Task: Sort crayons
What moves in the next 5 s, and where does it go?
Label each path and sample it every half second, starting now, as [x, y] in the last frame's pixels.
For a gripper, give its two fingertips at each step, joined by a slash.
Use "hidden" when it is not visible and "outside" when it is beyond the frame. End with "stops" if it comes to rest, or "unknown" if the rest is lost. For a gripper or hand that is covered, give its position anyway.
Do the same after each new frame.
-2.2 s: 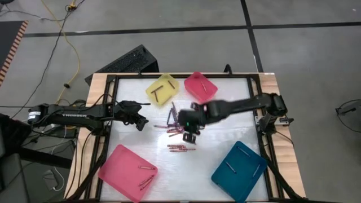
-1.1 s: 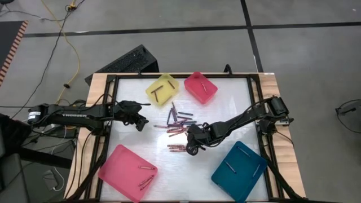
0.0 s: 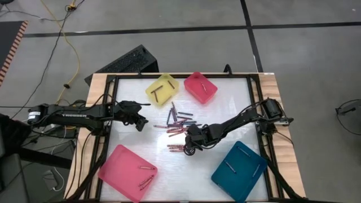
pink crayon: [178, 148] [168, 142] [156, 143] [143, 154] [141, 160] [145, 162] [148, 164] stops
pink crayon: [147, 167] [147, 167] [147, 167] [147, 167] [146, 171] [144, 177] [143, 181] stops
robot's right gripper: [192, 142]/[192, 142] [176, 141]/[176, 141] [160, 142]/[160, 142] [145, 156]/[145, 156] [142, 172]/[142, 172] [146, 169]/[146, 168] [147, 163]/[148, 159] [174, 150]/[174, 146] [169, 146]/[169, 142] [170, 148]/[170, 144] [172, 147]/[172, 145]

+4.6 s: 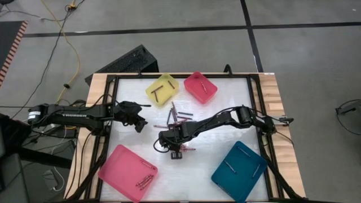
red crayon: [175, 145] [175, 145] [175, 145] [175, 140] hidden hidden hidden hidden hidden [196, 86] [196, 87]
robot's right gripper: [171, 148]/[171, 144] [172, 146]/[172, 145] [172, 145]/[172, 144] [168, 136]/[168, 136] [169, 128]/[169, 128] [178, 118]/[178, 118] [190, 101]/[190, 101] [196, 88]/[196, 88] [195, 74]/[195, 74] [196, 78]/[197, 78] [195, 80]/[197, 79]

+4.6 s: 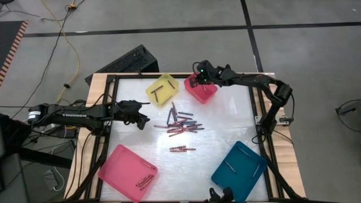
red crayon: [178, 148] [178, 148] [178, 148] [178, 148] [178, 148] [178, 148] [177, 146] [178, 142] [181, 122] [193, 100] [201, 87]
red crayon: [178, 151] [178, 151] [178, 151] [178, 151] [178, 151] [178, 152] [178, 160] [177, 168] [176, 174] stops
robot's right gripper: [196, 78]/[197, 78] [192, 81]/[194, 80] [179, 123]/[180, 121] [175, 148]/[175, 146] [177, 149]/[177, 147] [177, 148]/[177, 146] [179, 146]/[180, 143] [179, 143]/[179, 143] [178, 123]/[179, 123] [193, 98]/[193, 98] [200, 88]/[200, 88]

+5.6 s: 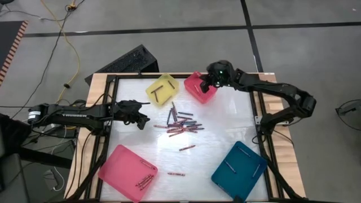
red crayon: [202, 78] [204, 80] [206, 81] [205, 85] stops
robot's right gripper: [200, 77]/[200, 77] [204, 81]/[204, 81] [206, 81]/[206, 81] [205, 81]/[207, 80] [190, 99]/[191, 97] [186, 129]/[186, 126] [188, 145]/[188, 143] [179, 162]/[180, 159] [177, 175]/[177, 172] [176, 177]/[176, 173] [179, 174]/[179, 168]

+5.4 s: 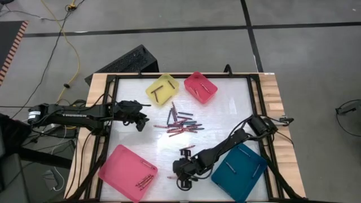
red crayon: [176, 178] [176, 178] [176, 176] [176, 171] [173, 160] [173, 144] [175, 127] [184, 108] [193, 90] [201, 76] [202, 80]
robot's right gripper: [178, 175]/[178, 169] [178, 182]/[177, 176] [181, 177]/[181, 172] [183, 168]/[183, 166] [177, 161]/[177, 161] [176, 152]/[176, 152] [177, 127]/[177, 127] [193, 91]/[193, 91] [210, 76]/[210, 76] [205, 79]/[205, 79] [205, 85]/[205, 85]

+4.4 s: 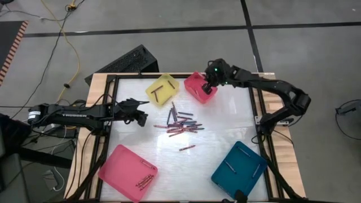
red crayon: [201, 76] [202, 79] [201, 82] [201, 85] [203, 87] stops
robot's right gripper: [205, 79]/[205, 79] [205, 83]/[205, 83] [202, 89]/[203, 89] [203, 89]/[204, 89] [196, 80]/[198, 79] [180, 98]/[181, 95] [182, 110]/[183, 108] [183, 112]/[184, 109] [183, 112]/[184, 109] [184, 114]/[184, 111] [186, 115]/[186, 112]

